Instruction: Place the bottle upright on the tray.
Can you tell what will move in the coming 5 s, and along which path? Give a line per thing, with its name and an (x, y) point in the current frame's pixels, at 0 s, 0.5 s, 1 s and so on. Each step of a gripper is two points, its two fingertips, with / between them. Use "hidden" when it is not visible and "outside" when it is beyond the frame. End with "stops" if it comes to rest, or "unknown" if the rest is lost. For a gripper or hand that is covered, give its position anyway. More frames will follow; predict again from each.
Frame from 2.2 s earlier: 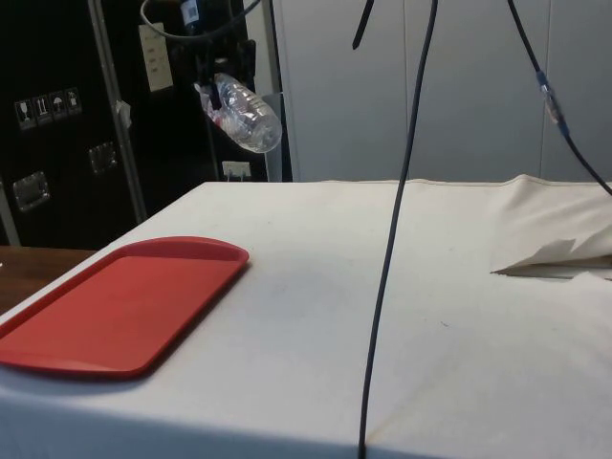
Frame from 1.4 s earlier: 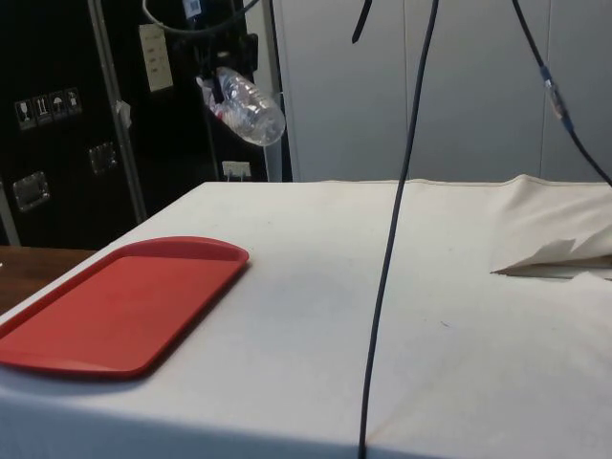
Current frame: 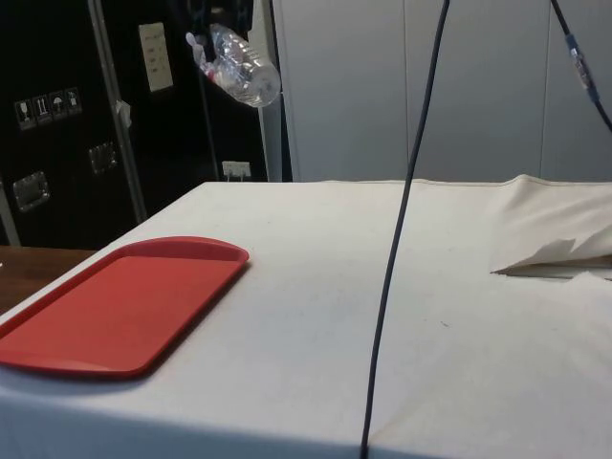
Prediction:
clear plastic water bottle: (235, 66) (217, 70) (197, 73) (175, 76) (153, 78) (136, 90) (118, 101) (110, 106) (106, 104) (105, 109) (109, 126)
black robot gripper: (210, 60)/(235, 57) (192, 62)/(217, 59) (173, 63)/(197, 60) (151, 64)/(176, 62) (129, 65)/(155, 63) (113, 77)/(140, 74) (97, 88)/(124, 85) (88, 93)/(117, 88) (84, 93)/(114, 88) (83, 98)/(113, 92) (89, 116)/(118, 109)

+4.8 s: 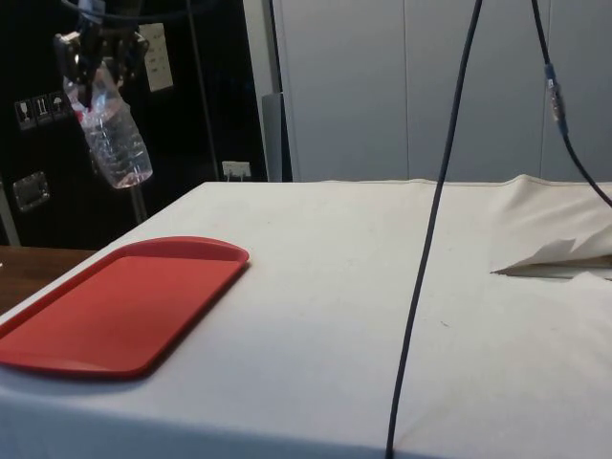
clear plastic water bottle: (107, 117) (112, 140) (113, 149) (114, 146) (115, 143) (126, 145) (128, 152) (128, 158) (124, 165) (120, 170) (119, 171)
black robot gripper: (85, 106)/(116, 100) (94, 131)/(121, 122) (95, 142)/(121, 133) (96, 140)/(121, 132) (99, 138)/(121, 131) (113, 139)/(131, 133) (115, 146)/(132, 140) (115, 152)/(131, 146) (112, 158)/(126, 152) (109, 164)/(121, 157) (107, 166)/(118, 158)

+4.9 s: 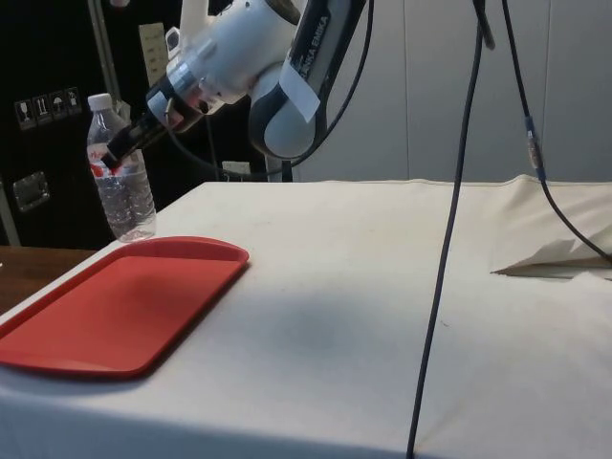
clear plastic water bottle: (120, 170) (117, 172) (110, 181) (103, 191) (101, 197) (95, 202) (73, 211) (59, 219) (57, 225) (60, 227) (66, 229)
black robot gripper: (108, 165)/(119, 158) (104, 168)/(116, 159) (98, 178)/(110, 168) (92, 187)/(105, 176) (90, 193)/(102, 183) (83, 197)/(97, 186) (60, 206)/(76, 195) (46, 215)/(62, 203) (45, 220)/(60, 208) (47, 221)/(63, 209) (54, 223)/(69, 210)

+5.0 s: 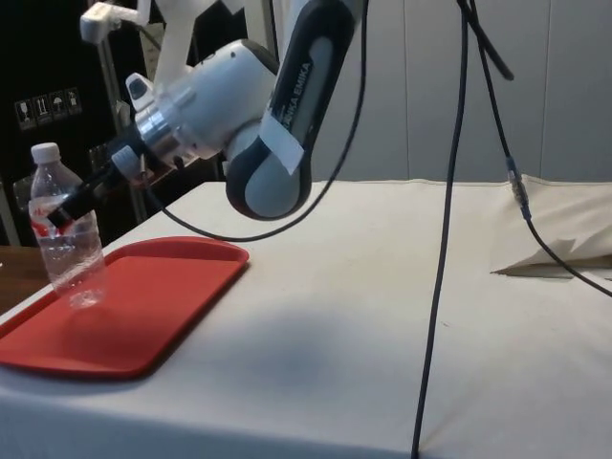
clear plastic water bottle: (66, 229) (68, 230) (70, 231) (67, 229) (60, 230) (61, 232) (62, 234) (63, 236) (61, 237) stops
black robot gripper: (54, 223)/(69, 210) (55, 225)/(71, 212) (57, 227)/(73, 214) (54, 225)/(69, 212) (48, 226)/(63, 213) (49, 228)/(64, 215) (50, 229)/(65, 216) (51, 231)/(66, 219) (49, 232)/(64, 220) stops

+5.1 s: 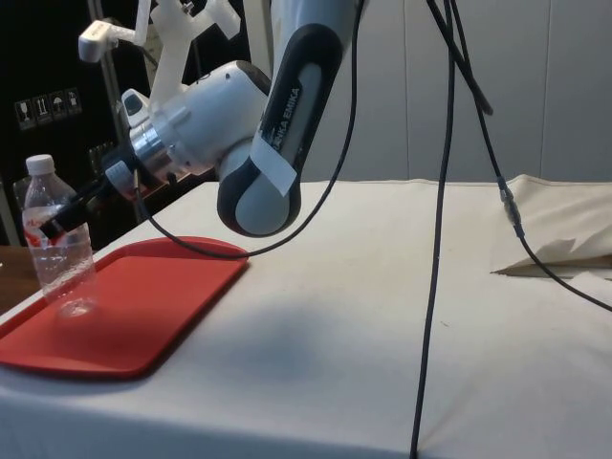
black robot gripper: (46, 233)/(61, 221) (43, 238)/(67, 216) (43, 238)/(67, 216) (47, 221)/(71, 201) (48, 194)/(72, 177) (45, 152)/(70, 140) (34, 124)/(61, 118) (32, 113)/(62, 111) (37, 113)/(72, 113) (43, 105)/(85, 107) (46, 102)/(94, 104)

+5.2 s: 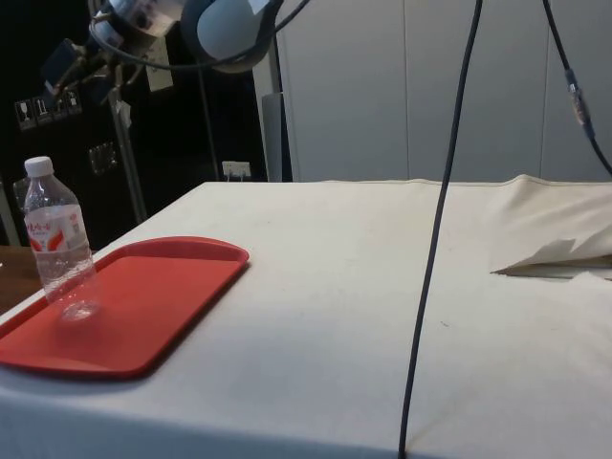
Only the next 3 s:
black robot gripper: (47, 102)/(96, 105) (48, 104)/(101, 109) (50, 108)/(106, 113) (55, 113)/(112, 118) (63, 111)/(120, 114) (71, 109)/(128, 110) (76, 108)/(133, 107)

